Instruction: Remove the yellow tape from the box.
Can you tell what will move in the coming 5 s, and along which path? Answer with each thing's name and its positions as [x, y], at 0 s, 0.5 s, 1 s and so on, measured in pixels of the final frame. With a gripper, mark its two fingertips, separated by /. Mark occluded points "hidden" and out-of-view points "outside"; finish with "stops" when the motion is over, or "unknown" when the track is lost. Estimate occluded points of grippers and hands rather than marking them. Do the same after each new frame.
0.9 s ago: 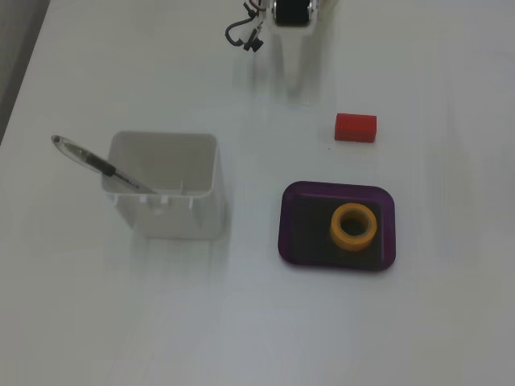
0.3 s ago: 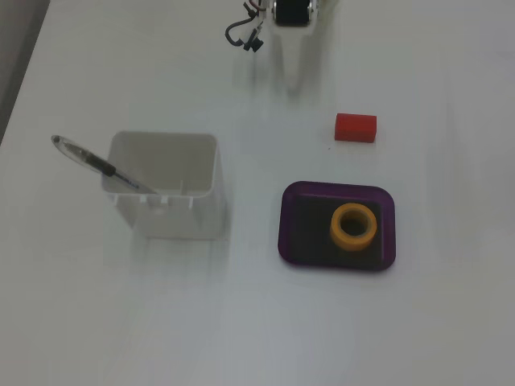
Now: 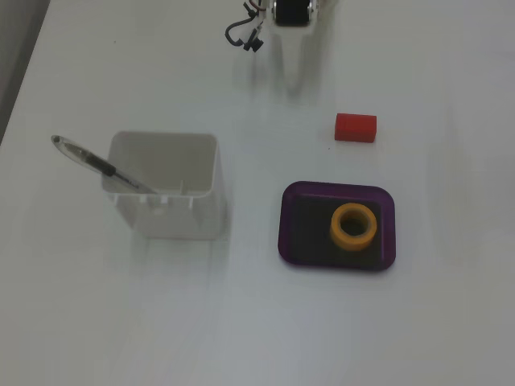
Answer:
yellow tape roll: [353, 227] [353, 227] [353, 227] [353, 227] [353, 227] [353, 227] [353, 227] [355, 225] [361, 214] [306, 148] [273, 109]
gripper: [289, 81]/[289, 82] [290, 81]/[290, 82] [292, 81]/[292, 82] [270, 45]/[270, 45] [329, 89]/[339, 98] [346, 179]/[356, 192] [343, 193]/[353, 207] [343, 201]/[351, 212] [354, 200]/[354, 201] [325, 118]/[325, 118] [274, 93]/[274, 93]

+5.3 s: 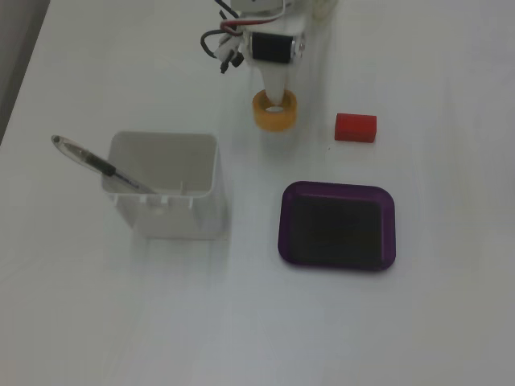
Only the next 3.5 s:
yellow tape roll: [274, 110] [281, 119] stops
gripper: [278, 99]/[278, 100] [281, 105]/[281, 105] [281, 96]/[279, 107] [280, 43]/[279, 49] [283, 72]/[282, 77] stops

